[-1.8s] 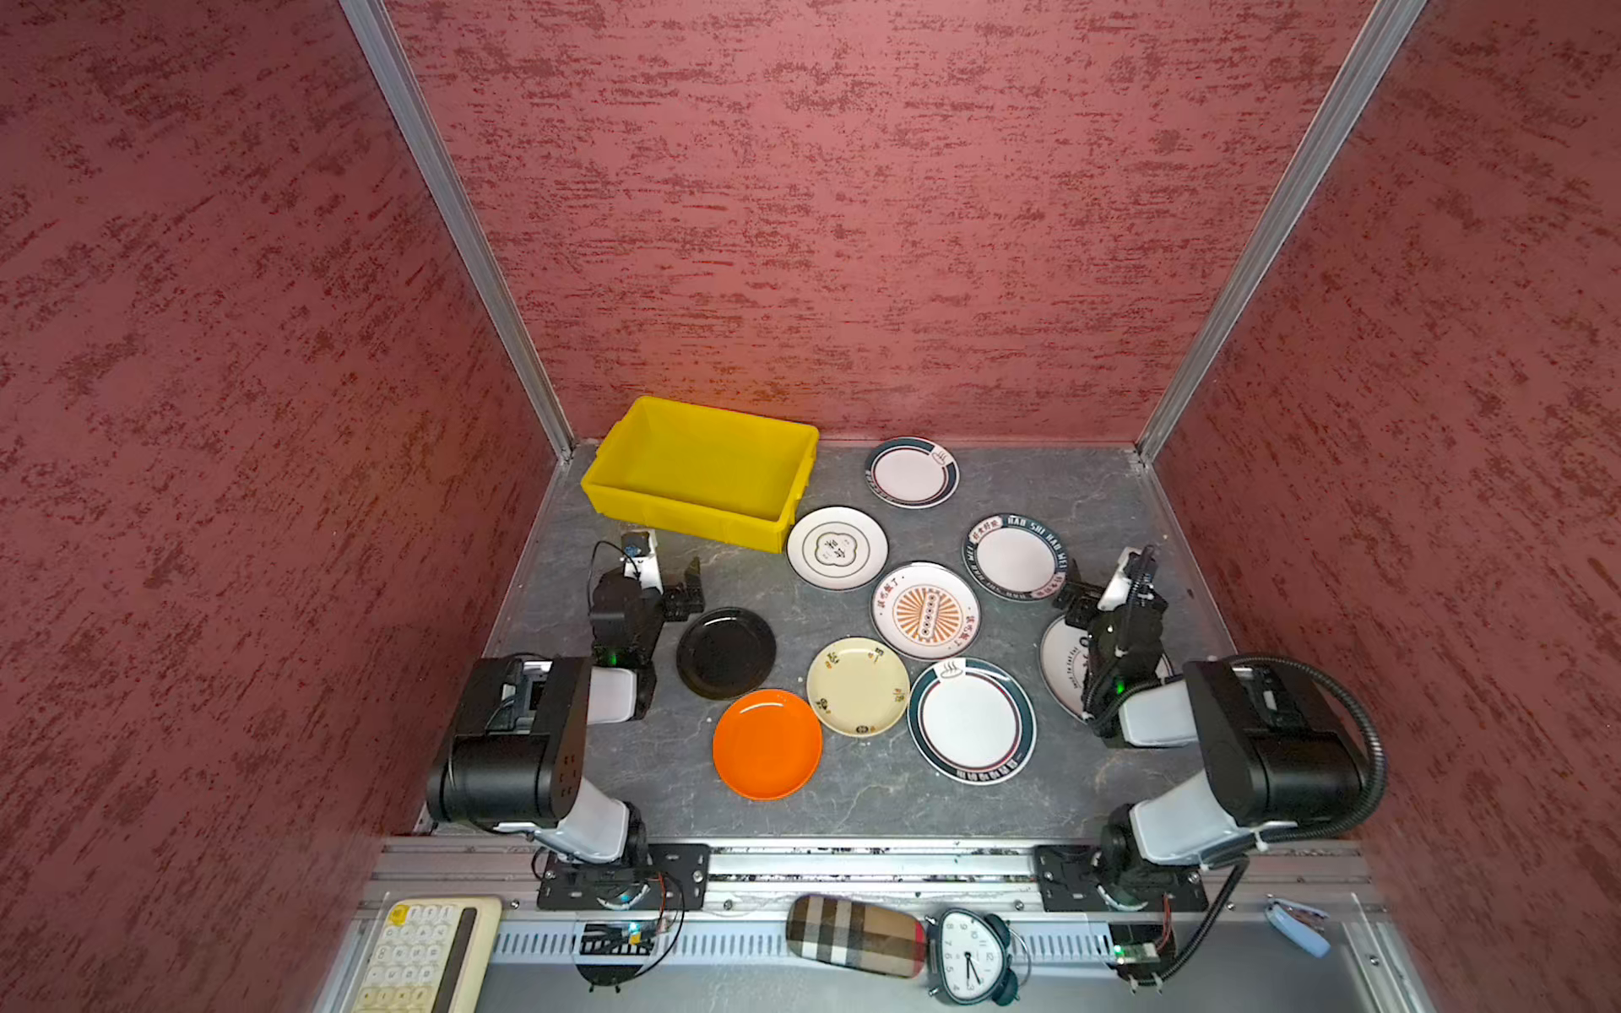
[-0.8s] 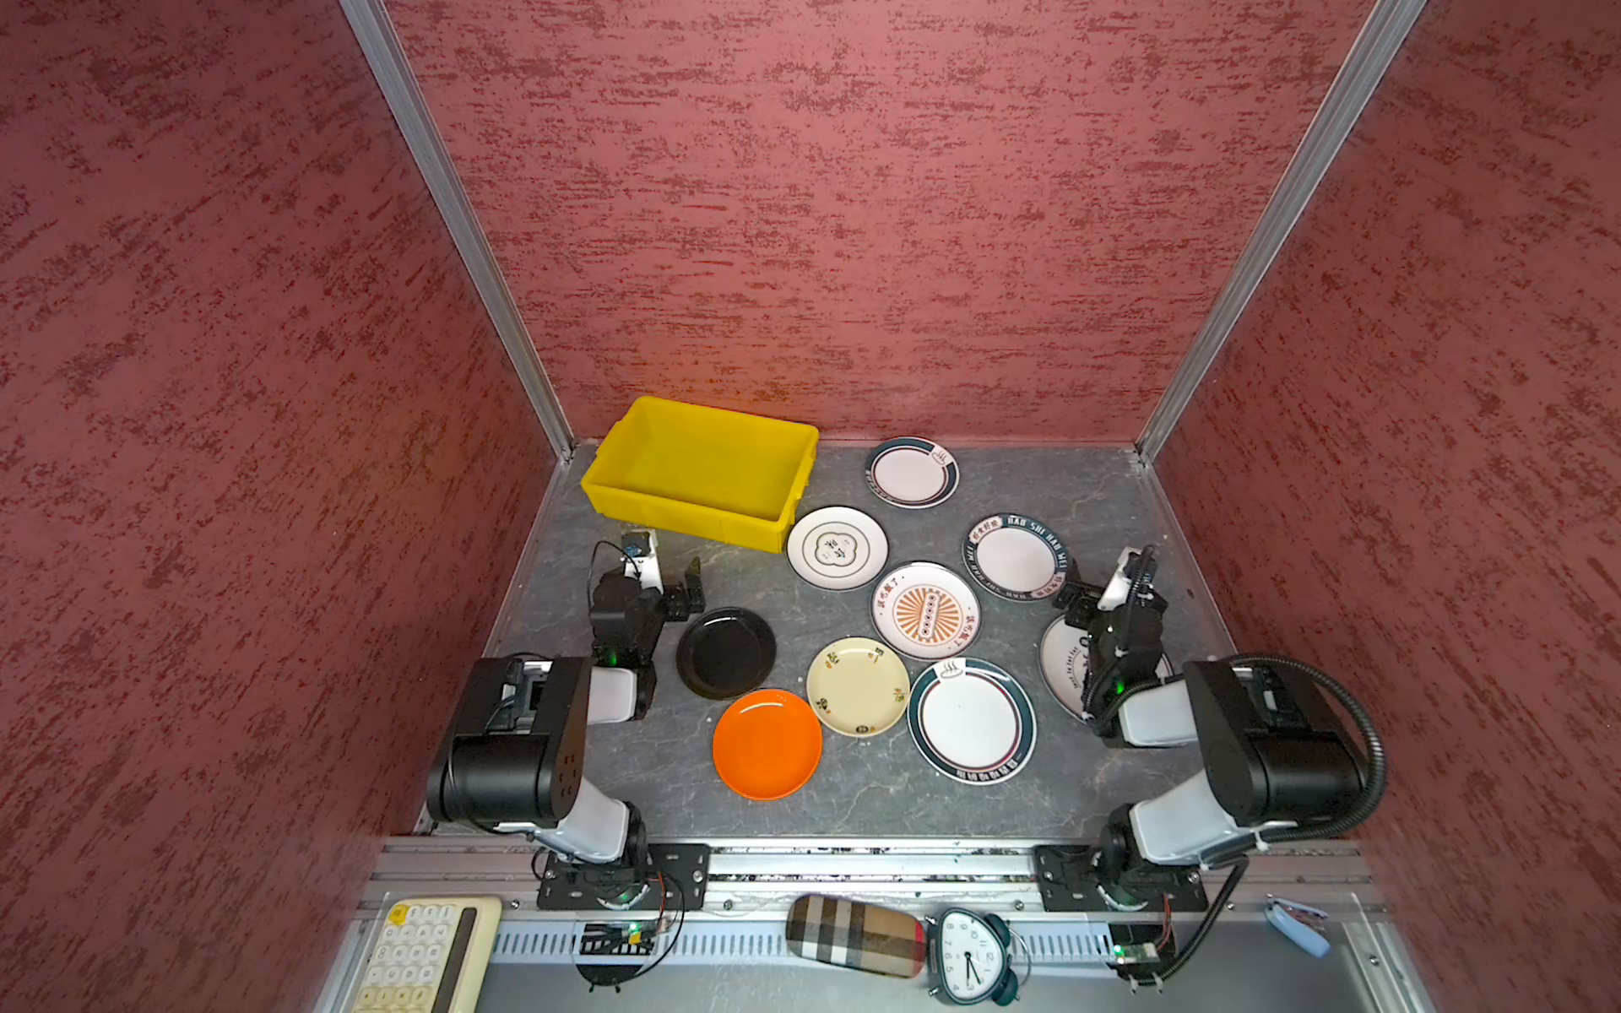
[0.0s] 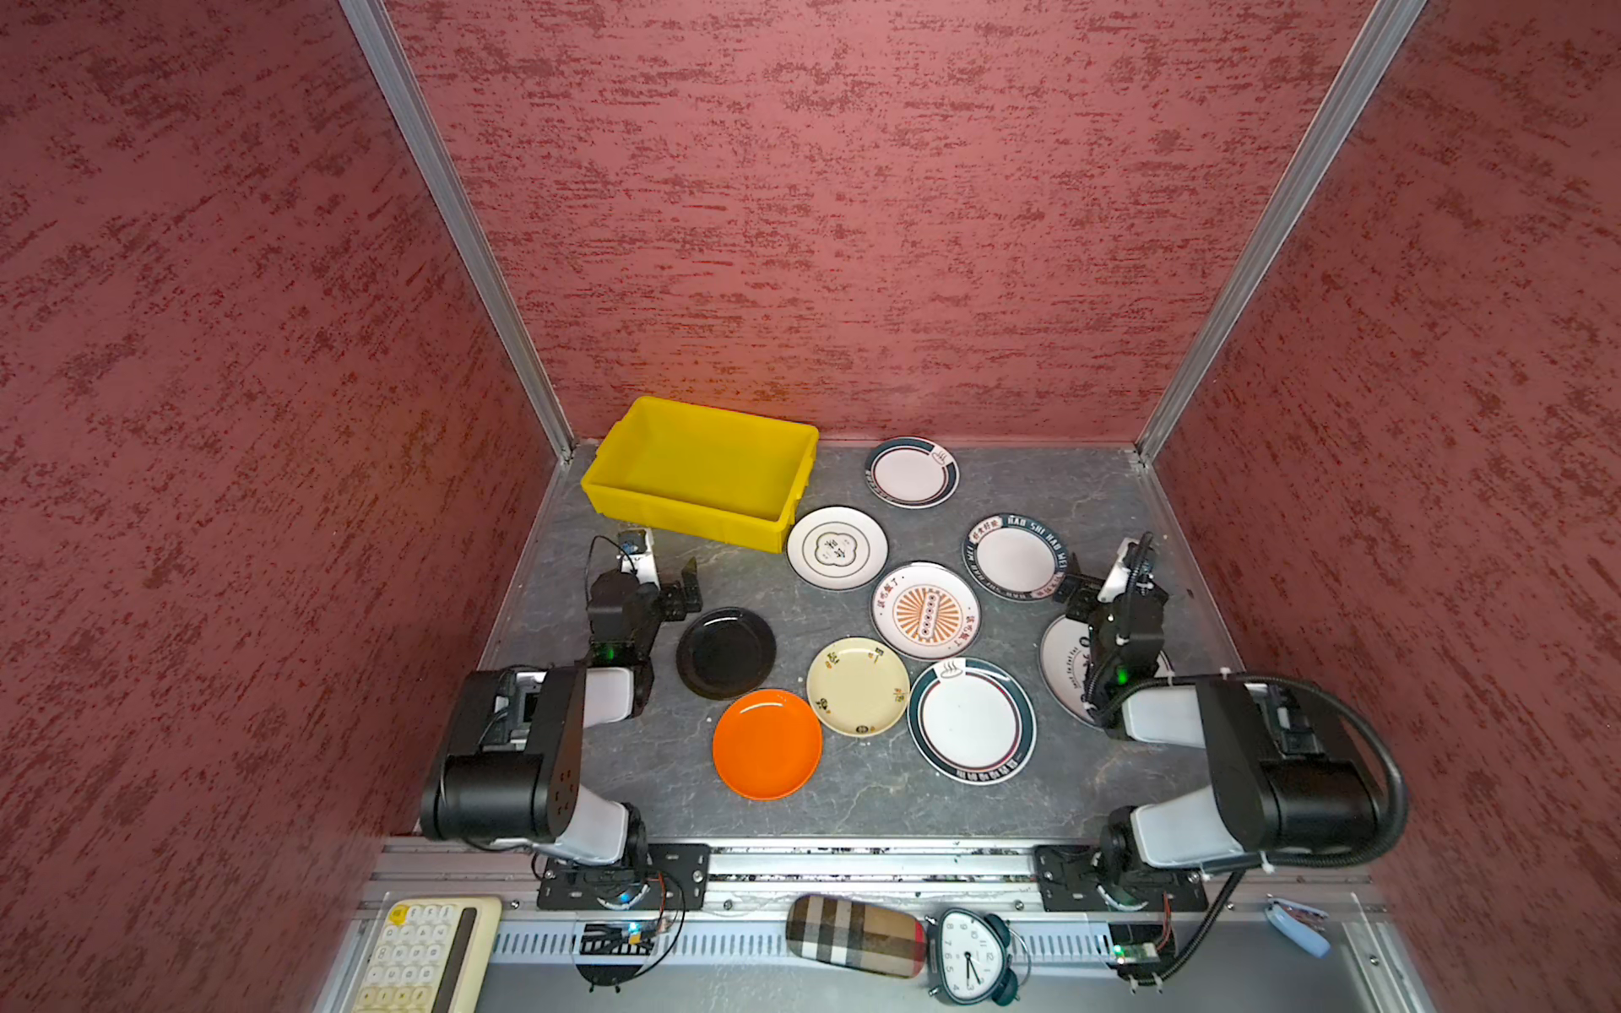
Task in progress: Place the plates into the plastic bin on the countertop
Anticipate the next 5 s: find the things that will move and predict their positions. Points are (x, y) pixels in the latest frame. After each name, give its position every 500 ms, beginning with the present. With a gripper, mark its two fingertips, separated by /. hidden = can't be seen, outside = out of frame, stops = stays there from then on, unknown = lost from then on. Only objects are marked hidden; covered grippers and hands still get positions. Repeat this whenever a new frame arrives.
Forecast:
white plate with red characters: (1104, 669) (1104, 669) (1104, 669) (1104, 669) (1104, 669) (1104, 669) (1098, 654) (1097, 651) (1099, 649) (1109, 654) (1110, 617)
robot's left gripper: (635, 564)/(693, 561) (664, 546)/(728, 544) (710, 583)/(773, 589) (729, 591)/(789, 600) (735, 600)/(793, 610) (738, 599)/(796, 610) (735, 601)/(793, 610) (734, 601)/(791, 609) (734, 602)/(791, 610) (739, 599)/(796, 608) (749, 596)/(804, 605)
robot's right gripper: (1076, 555)/(1137, 573) (1106, 528)/(1166, 559) (1095, 600)/(1149, 645) (1112, 651)/(1156, 710) (1116, 673)/(1153, 736) (1104, 684)/(1127, 737) (1106, 687)/(1112, 715) (1107, 700)/(1109, 711) (1117, 697)/(1118, 703) (1133, 697)/(1133, 700) (1151, 663)/(1151, 666)

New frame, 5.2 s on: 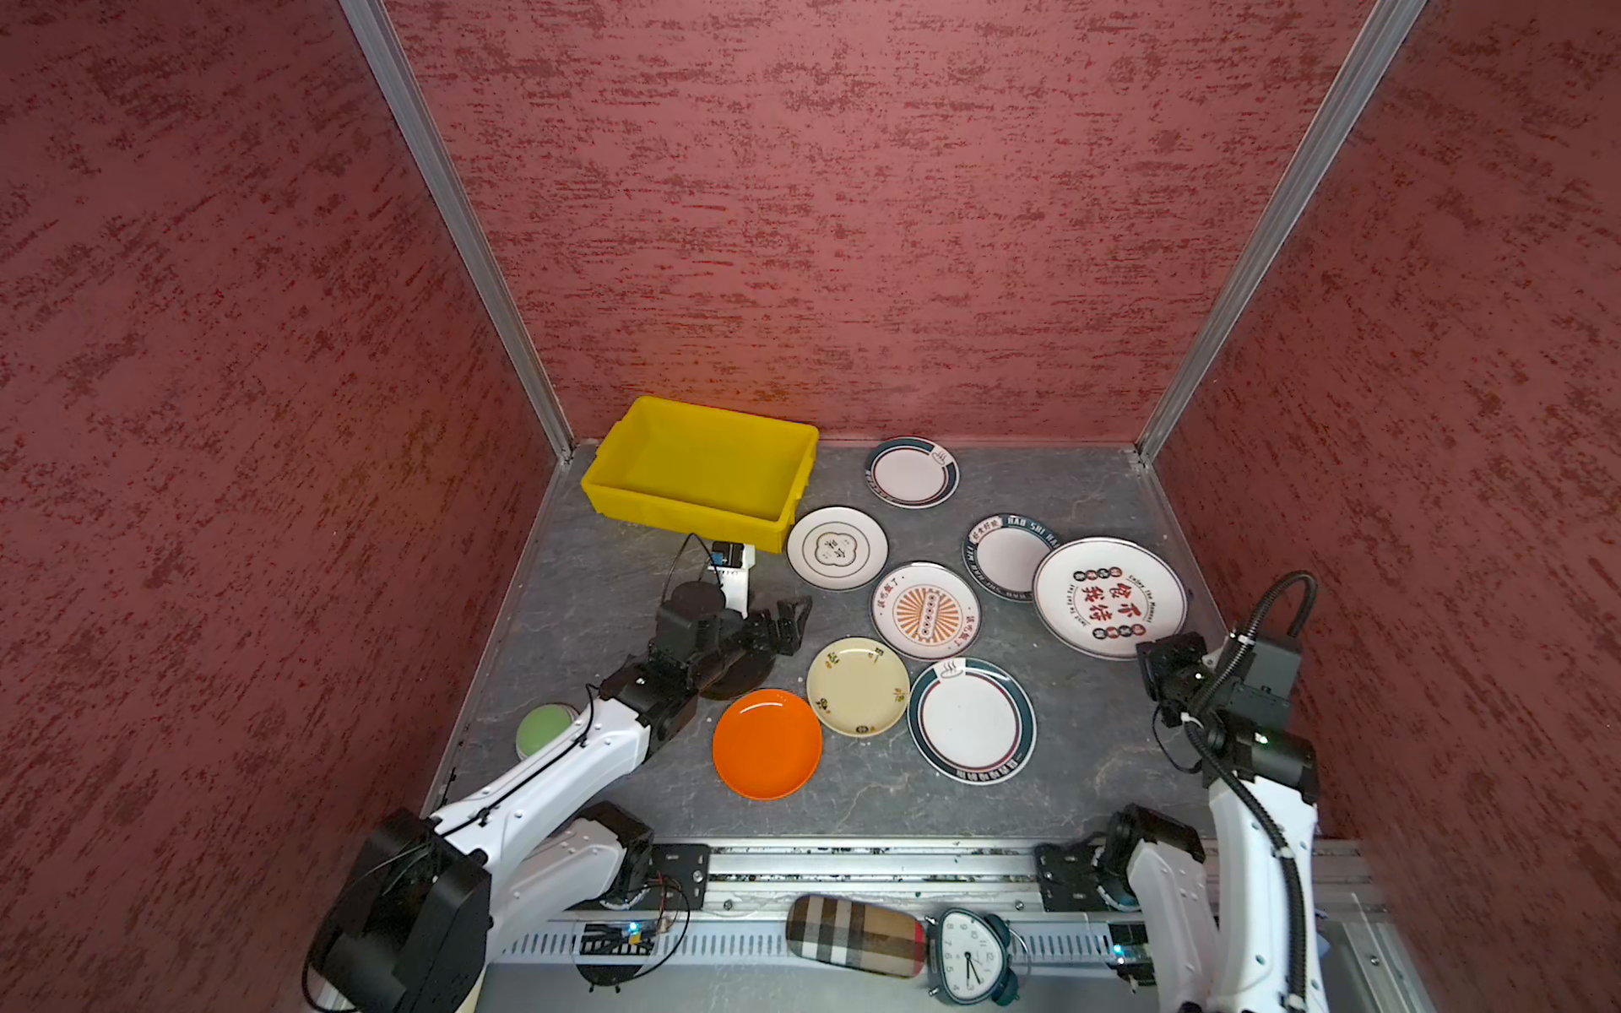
white plate with red characters: (1109, 598) (1026, 565) (955, 557) (932, 542) (907, 532) (894, 544) (864, 539) (755, 474) (729, 476) (734, 481) (740, 491)
robot's left gripper: (757, 594)/(811, 602) (793, 569)/(843, 574) (811, 576)/(853, 576) (835, 564)/(869, 561) (834, 560)/(866, 552) (839, 547)/(847, 544) (816, 536)/(818, 535) (710, 480)/(713, 478) (692, 480)/(694, 478) (699, 481)/(702, 479) (688, 490)/(719, 471)
robot's right gripper: (1139, 645)/(1140, 647) (1068, 607)/(1069, 609) (1001, 594)/(1001, 595) (977, 577)/(978, 579) (956, 563)/(956, 565) (944, 570)/(945, 571) (931, 538)/(958, 570) (950, 500)/(989, 534) (939, 492)/(975, 527) (937, 489)/(971, 524) (939, 474)/(965, 510)

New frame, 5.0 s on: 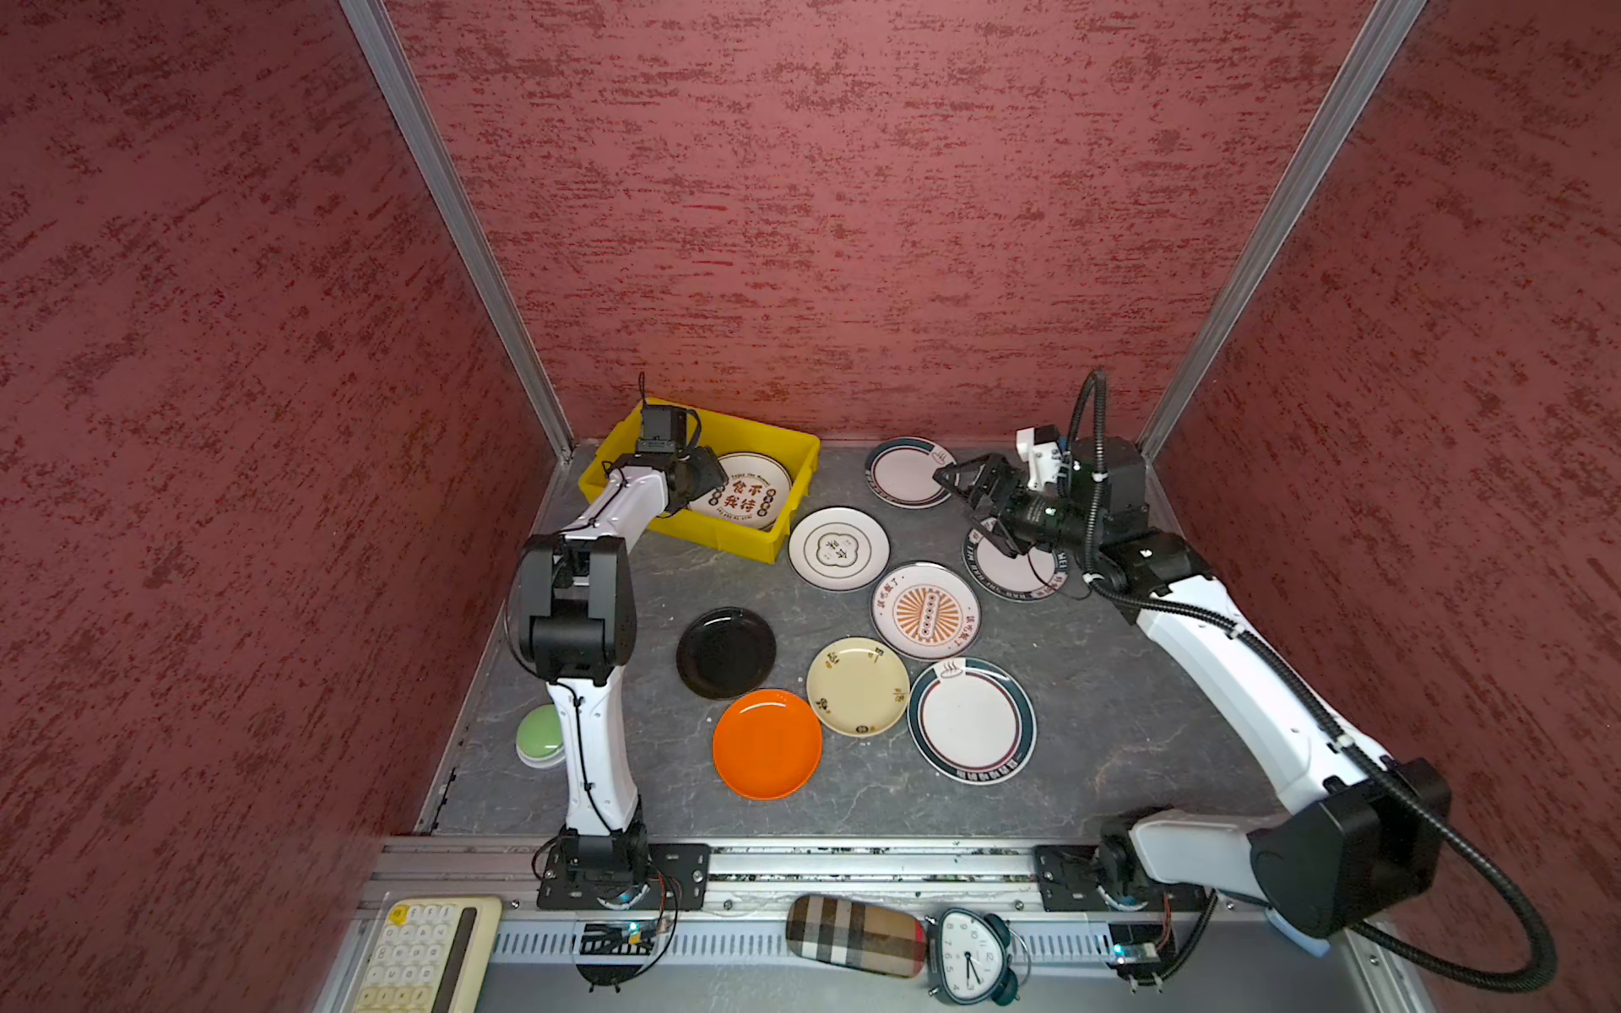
large green-rimmed white plate: (973, 719) (973, 719) (973, 719) (973, 719) (973, 719) (973, 719) (972, 719) (967, 717) (968, 707) (981, 696) (985, 681)
robot's left gripper: (688, 490)/(719, 471) (693, 481)/(740, 457) (697, 485)/(751, 464) (730, 533)/(785, 516) (757, 536)/(807, 521) (770, 536)/(817, 521) (778, 542)/(823, 527) stops
robot's right gripper: (939, 474)/(965, 510) (937, 474)/(963, 512) (971, 551)/(1001, 592) (1010, 604)/(1049, 647) (1014, 672)/(1052, 714) (1011, 702)/(1040, 735) (1014, 723)/(1025, 736) (1016, 732)/(1020, 736) (1019, 725)/(1020, 726) (1037, 715)/(1039, 717) (1037, 701)/(1038, 703)

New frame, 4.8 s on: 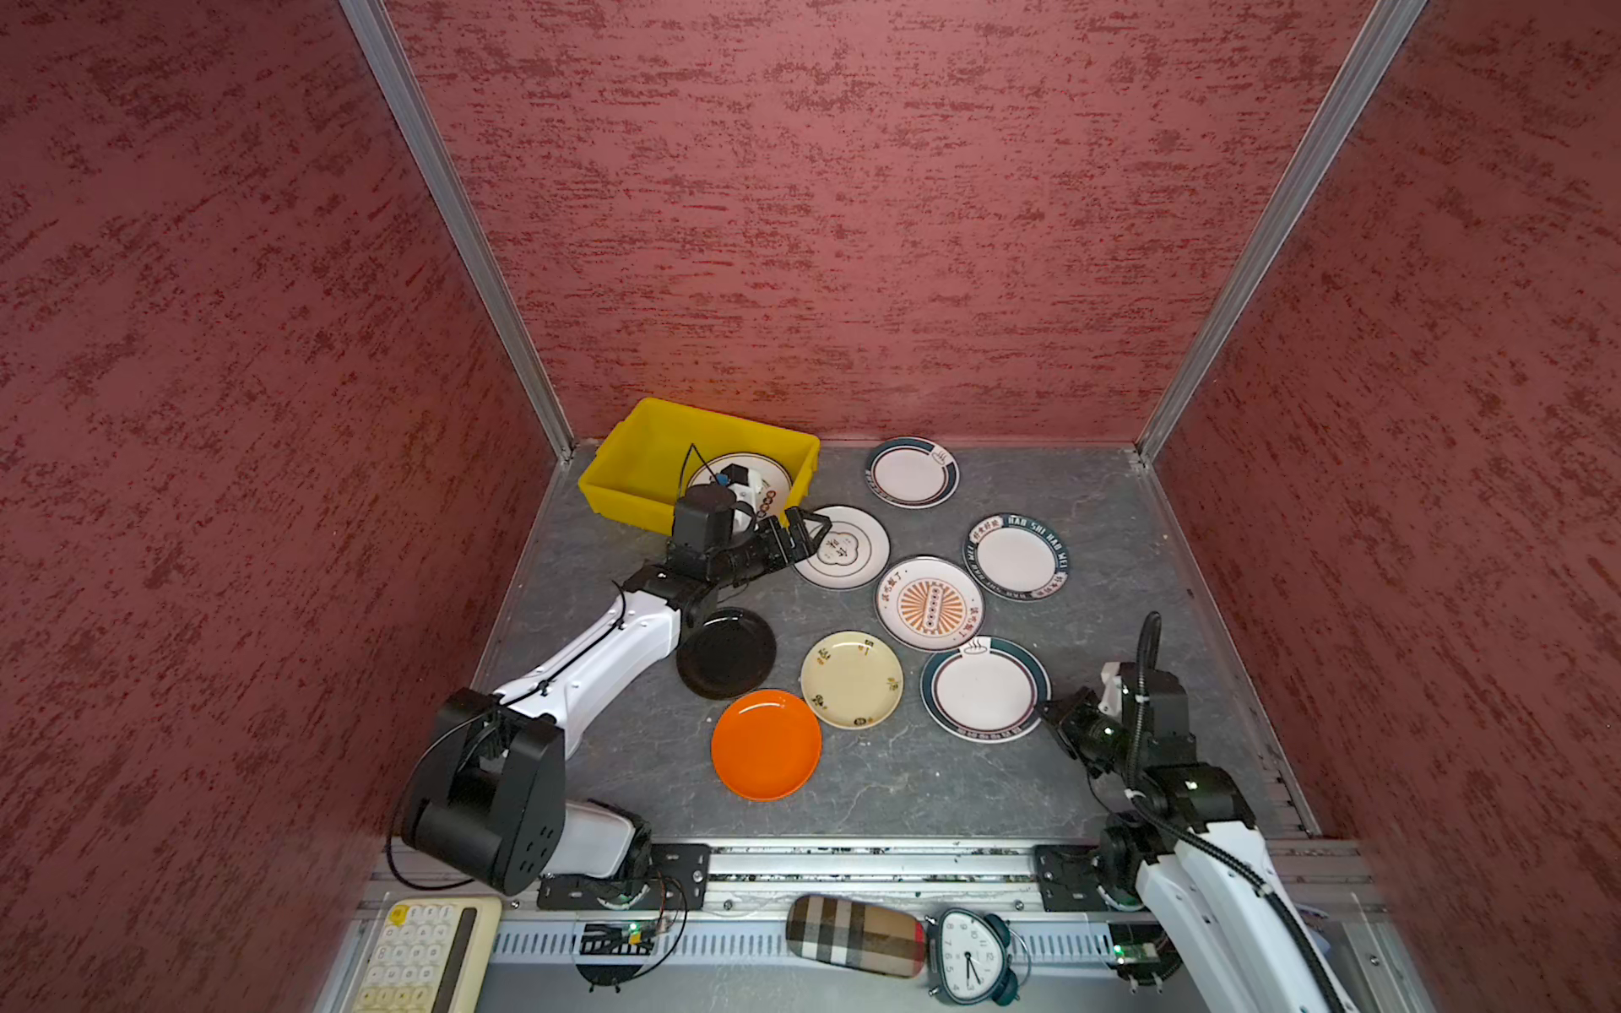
large green-rimmed white plate: (985, 689) (985, 669) (995, 643) (990, 600) (970, 566) (947, 546) (933, 537) (929, 537) (916, 533) (859, 512) (782, 485)
robot's left gripper: (787, 542)/(829, 523) (785, 541)/(827, 522) (779, 542)/(821, 522) (785, 545)/(827, 525) (831, 563)/(870, 545) (874, 561)/(902, 547) (884, 551)/(894, 546) (881, 546)/(883, 545) (864, 542)/(865, 541) (818, 523)/(819, 522) (738, 505)/(740, 504)
robot's right gripper: (1036, 707)/(1037, 708) (1038, 689)/(1039, 691) (1051, 665)/(1052, 667) (1044, 622)/(1044, 624) (1028, 581)/(1029, 582) (999, 559)/(999, 560) (986, 561)/(986, 562) (973, 542)/(988, 567) (957, 537)/(982, 566) (956, 550)/(984, 575) (961, 558)/(988, 581)

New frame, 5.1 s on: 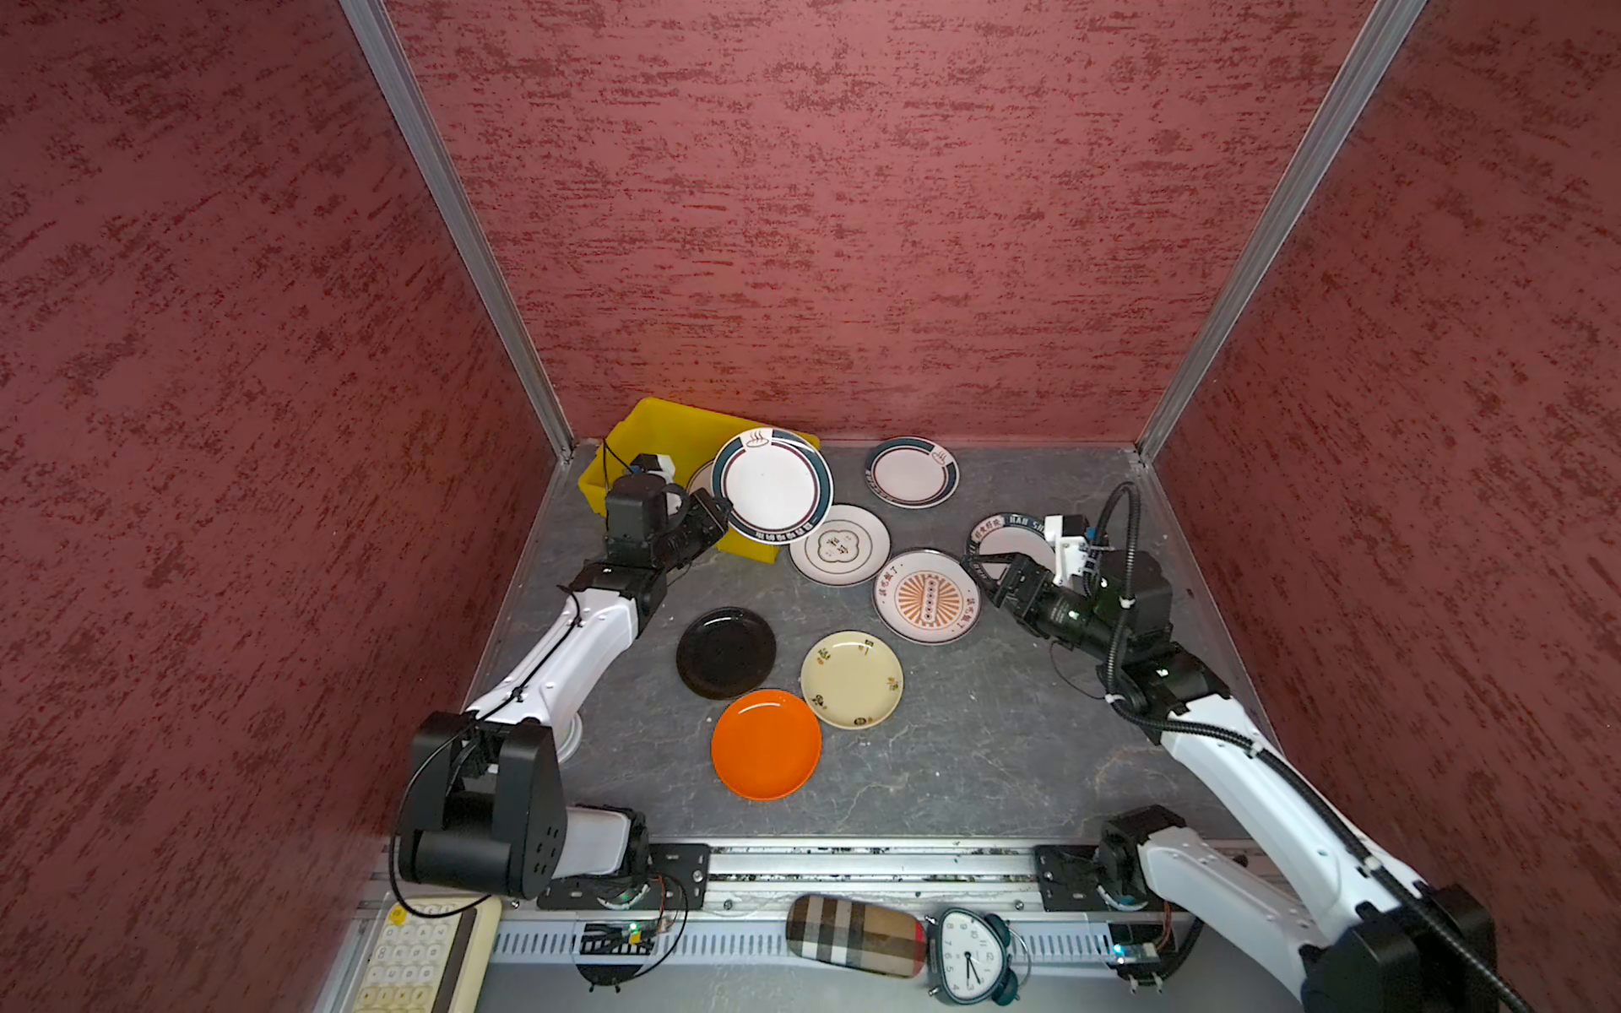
large green-rimmed white plate: (770, 484) (732, 455) (718, 460) (722, 468) (732, 485) stops
robot's left gripper: (727, 504)/(729, 503) (692, 469)/(694, 468) (685, 466)/(688, 465) (693, 467)/(696, 467) (689, 471)/(706, 464) (693, 476)/(723, 465) (693, 487)/(746, 467) (703, 546)/(753, 525) (720, 571)/(763, 547) (727, 567)/(768, 544) (710, 570)/(748, 544)
robot's right gripper: (963, 561)/(989, 583) (972, 584)/(997, 603) (977, 601)/(1000, 622) (979, 609)/(1000, 633) (977, 609)/(999, 634) (973, 610)/(997, 636) (964, 543)/(1000, 568) (960, 505)/(988, 530) (952, 483)/(971, 505) (947, 485)/(960, 504) (947, 482)/(958, 499)

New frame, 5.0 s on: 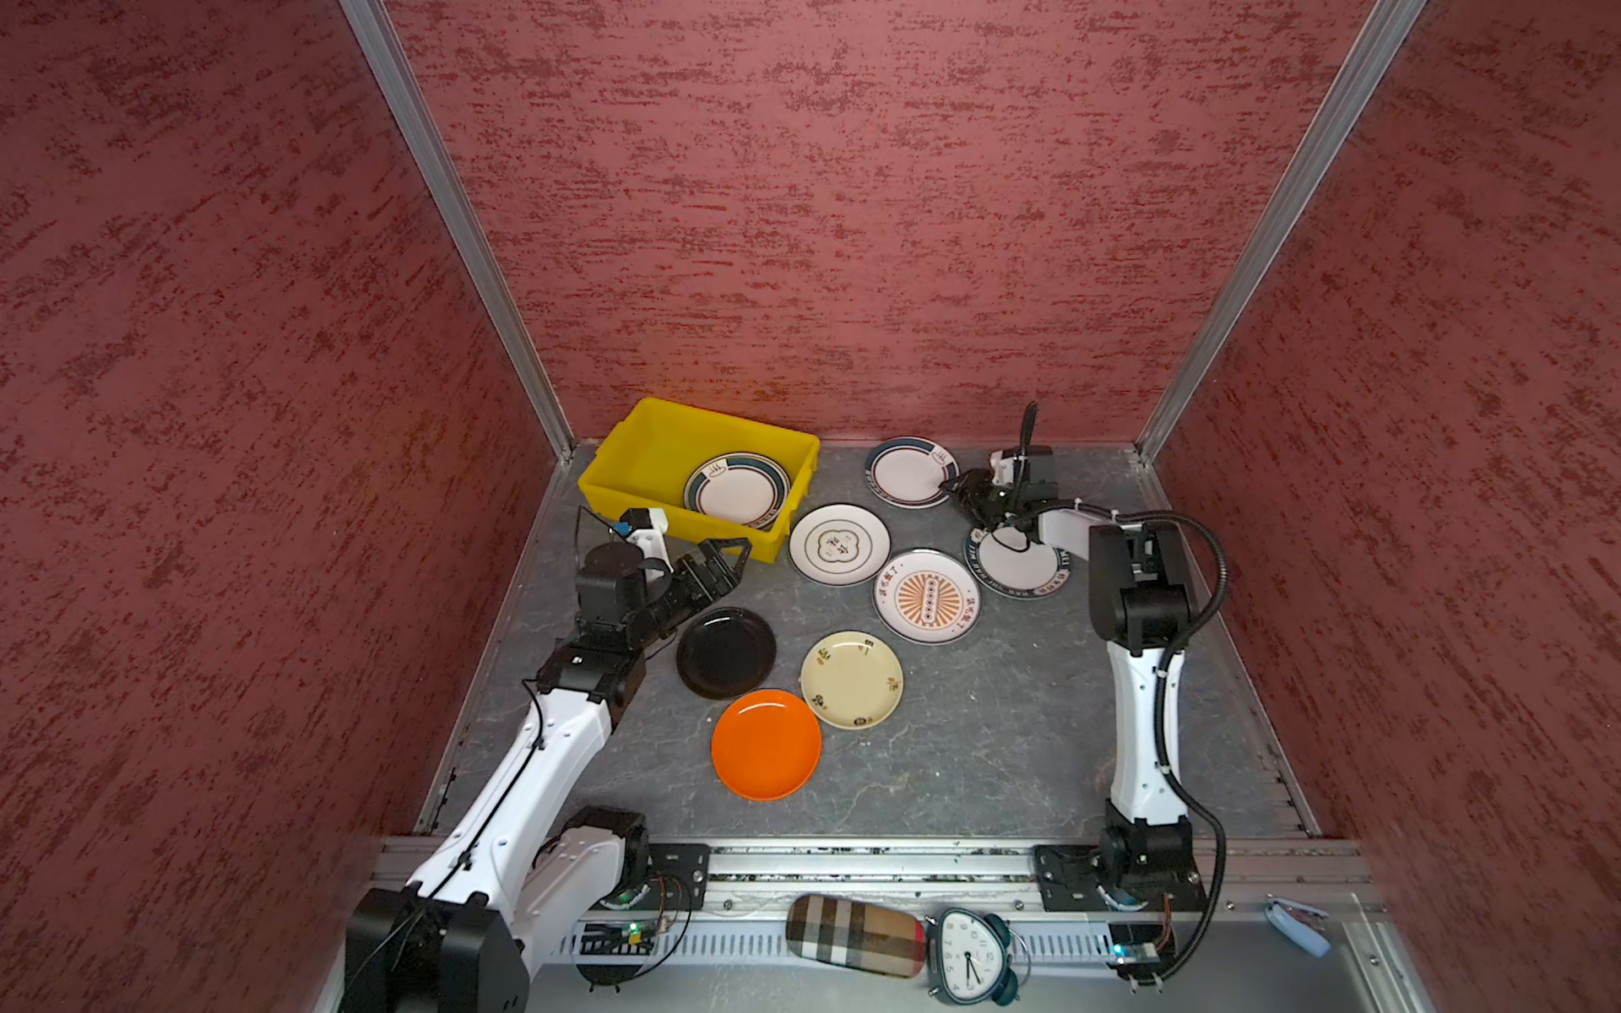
small green-rimmed white plate: (912, 474) (912, 474) (910, 475) (915, 473) (941, 456) (968, 463) (950, 522) (925, 556) (897, 558) (878, 547) (874, 544)
robot's left gripper: (710, 570)/(748, 544) (705, 569)/(740, 541) (699, 569)/(733, 540) (697, 571)/(730, 541) (696, 578)/(729, 546) (744, 595)/(781, 569) (785, 582)/(826, 562) (816, 566)/(853, 549) (828, 564)/(859, 550) stops
robot's right gripper: (947, 482)/(958, 499) (946, 480)/(952, 491) (947, 484)/(948, 485) (954, 495)/(955, 496) (981, 449)/(982, 450) (1011, 494)/(1011, 496) (996, 566)/(997, 568) (971, 580)/(971, 581) (937, 584)/(938, 585) (923, 570)/(923, 571) (921, 566)/(922, 567)

